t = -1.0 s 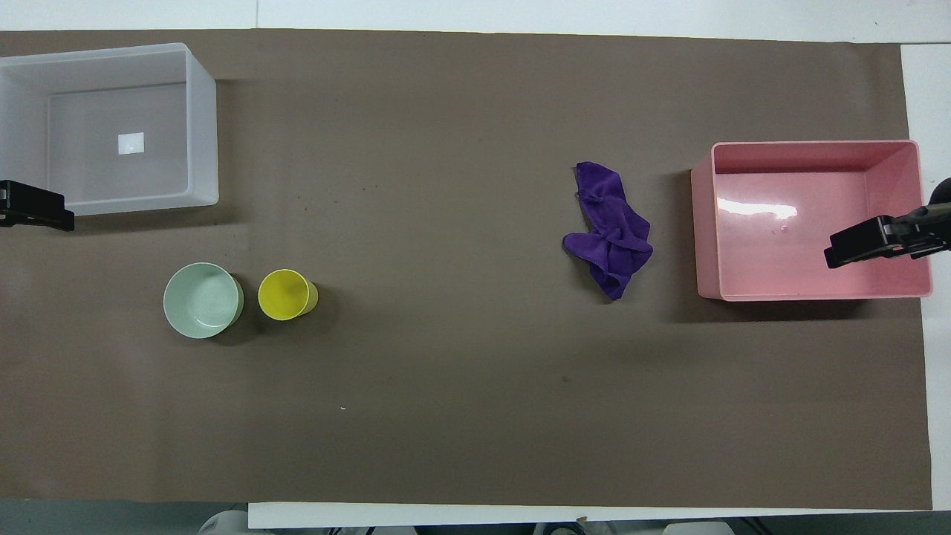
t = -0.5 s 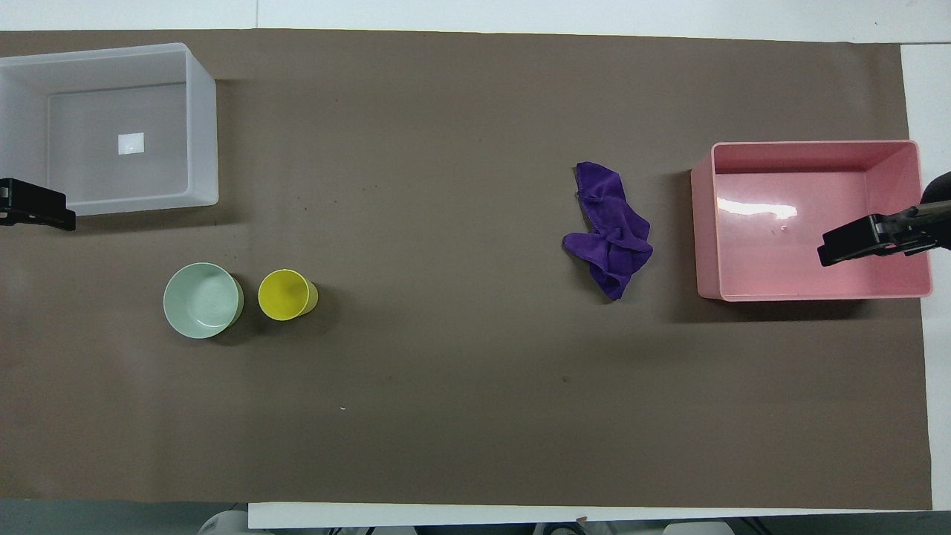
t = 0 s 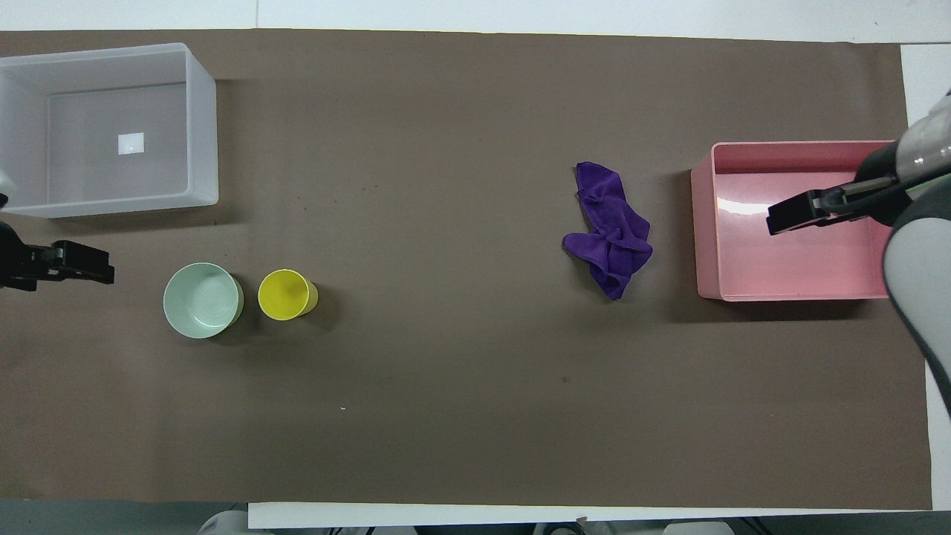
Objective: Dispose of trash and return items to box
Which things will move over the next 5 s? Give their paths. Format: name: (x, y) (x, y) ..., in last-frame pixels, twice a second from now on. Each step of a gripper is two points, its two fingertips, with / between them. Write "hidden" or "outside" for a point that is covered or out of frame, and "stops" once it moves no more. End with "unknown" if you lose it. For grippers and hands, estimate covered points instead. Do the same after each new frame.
pale green bowl: (204, 300) (204, 300) (205, 303) (208, 312) (196, 300) (120, 236) (111, 138) (138, 144) (150, 147) stops
purple cloth: (608, 230) (608, 230) (608, 230) (609, 229) (614, 223) (678, 202) (790, 210) (782, 230) (766, 237) stops
robot's left gripper: (105, 275)/(32, 282) (168, 315)/(108, 321) (202, 317)/(150, 322) (193, 318)/(181, 319) (165, 304)/(163, 305) (87, 244)/(84, 244) (82, 151)/(80, 151) (110, 157)/(108, 158) (132, 144)/(99, 154) (140, 171)/(78, 189) (246, 264)/(190, 278)
robot's right gripper: (845, 213)/(772, 226) (725, 209)/(666, 223) (652, 216)/(601, 227) (629, 232)/(606, 236) (628, 223)/(622, 224) (691, 201)/(684, 201) (812, 208)/(805, 209) (805, 234)/(799, 234) (791, 240)/(770, 241) (827, 226)/(770, 231) (822, 218)/(755, 225)

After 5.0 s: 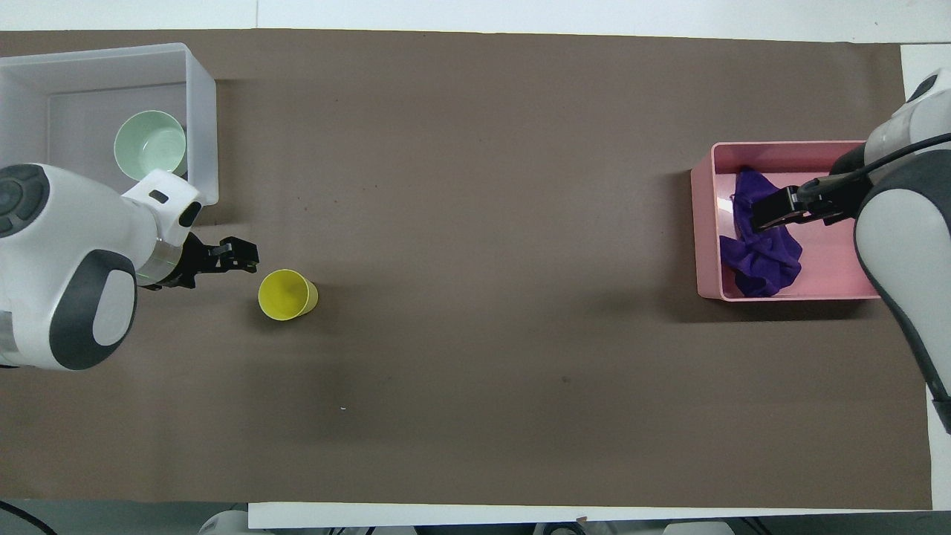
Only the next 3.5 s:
yellow cup: (288, 294) (288, 294) (285, 296) (268, 259) (126, 139) (122, 147) (146, 167) (144, 168)
robot's left gripper: (245, 263)/(189, 277) (279, 296)/(229, 309) (264, 302)/(259, 303) (249, 271)/(246, 272) (98, 153)/(95, 154) (100, 162)/(98, 163) (129, 165)/(114, 177) (99, 141)/(39, 172)
robot's right gripper: (821, 218)/(755, 225) (865, 239)/(790, 245) (871, 245)/(795, 252) (870, 245)/(794, 252) (868, 240)/(792, 247) stops

